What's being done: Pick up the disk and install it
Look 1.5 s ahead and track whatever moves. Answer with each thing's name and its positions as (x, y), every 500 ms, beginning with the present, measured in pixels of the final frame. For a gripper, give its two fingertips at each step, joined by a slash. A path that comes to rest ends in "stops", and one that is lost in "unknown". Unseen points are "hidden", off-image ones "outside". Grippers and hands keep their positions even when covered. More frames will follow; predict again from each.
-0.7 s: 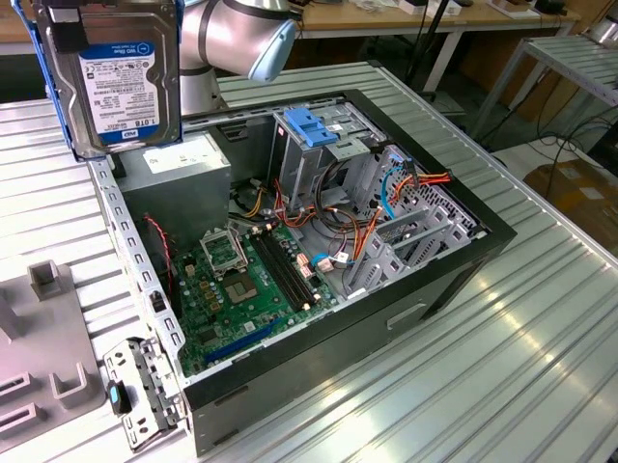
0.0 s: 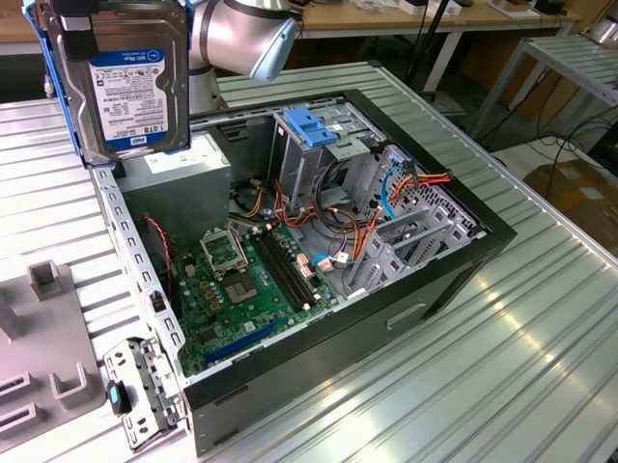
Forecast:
hard disk in blue caddy: (121, 82) (136, 82) (154, 81) (173, 80)
gripper: (76, 42)/(84, 61) (94, 44)/(102, 62) (112, 44)/(121, 62) (138, 44)/(148, 61)

